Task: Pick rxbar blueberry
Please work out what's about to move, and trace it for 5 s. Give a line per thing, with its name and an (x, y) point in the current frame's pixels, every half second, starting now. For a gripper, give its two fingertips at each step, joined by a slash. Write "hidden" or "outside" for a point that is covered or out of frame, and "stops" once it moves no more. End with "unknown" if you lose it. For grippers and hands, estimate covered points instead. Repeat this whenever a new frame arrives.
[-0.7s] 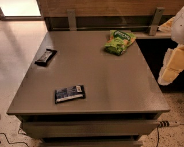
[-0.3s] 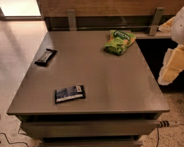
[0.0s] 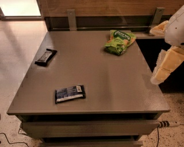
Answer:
robot gripper: (151, 32)/(154, 82) (134, 40)/(138, 85) (122, 46)/(126, 89) (112, 51)/(116, 93) (103, 57)/(106, 98) (96, 58)/(99, 98) (91, 62)/(94, 100) (86, 66)/(89, 104) (80, 69)/(85, 107) (79, 71)/(83, 108) (77, 73)/(82, 108)

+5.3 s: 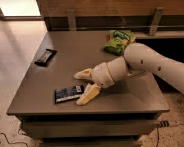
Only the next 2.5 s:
blue rxbar blueberry bar: (70, 94) (68, 93) (69, 89) (70, 83) (71, 73) (73, 64)
robot gripper: (75, 76)/(78, 103) (74, 83)/(75, 95) (74, 82)/(74, 90) (75, 76)/(75, 83) (76, 66)/(77, 72) (78, 56)/(79, 62)

